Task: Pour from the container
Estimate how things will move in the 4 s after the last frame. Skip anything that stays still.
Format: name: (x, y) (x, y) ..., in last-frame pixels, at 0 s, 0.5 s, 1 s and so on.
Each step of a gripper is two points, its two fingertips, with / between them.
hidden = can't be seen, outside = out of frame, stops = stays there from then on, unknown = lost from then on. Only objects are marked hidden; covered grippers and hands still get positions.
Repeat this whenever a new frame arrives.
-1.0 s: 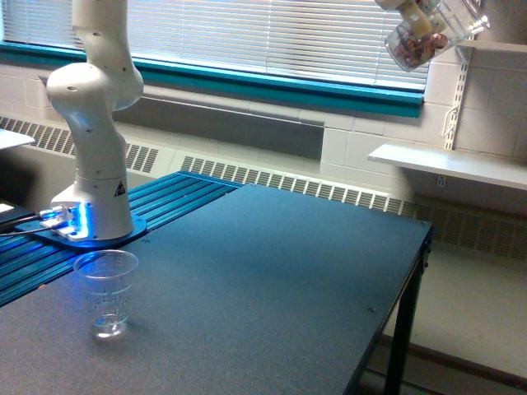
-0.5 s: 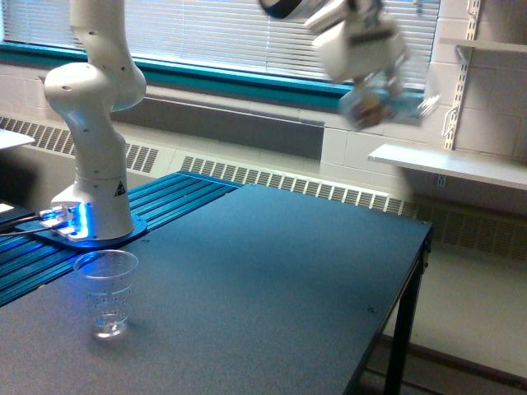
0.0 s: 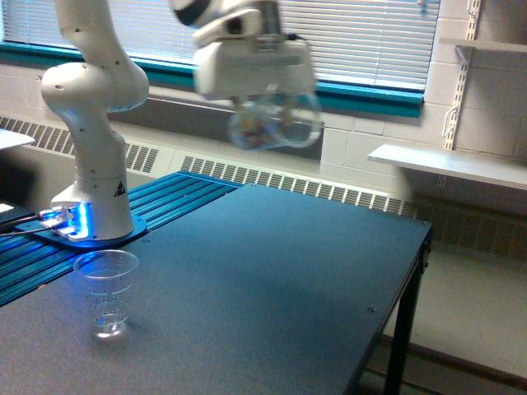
clear plastic container: (275, 122) (205, 139) (172, 152) (142, 158) (111, 168) (115, 184) (120, 195) (126, 203) (124, 205)
red and white candies: (253, 132) (194, 148) (167, 157) (145, 162) (121, 170) (122, 190) (123, 205) (126, 217) (113, 302)
gripper: (269, 126)/(273, 125) (198, 141)/(203, 141) (170, 153)/(175, 153) (143, 156)/(148, 156) (121, 163)/(126, 163) (124, 177)/(128, 178) (132, 191)/(135, 191) (136, 196)/(140, 196) (134, 198)/(138, 198)

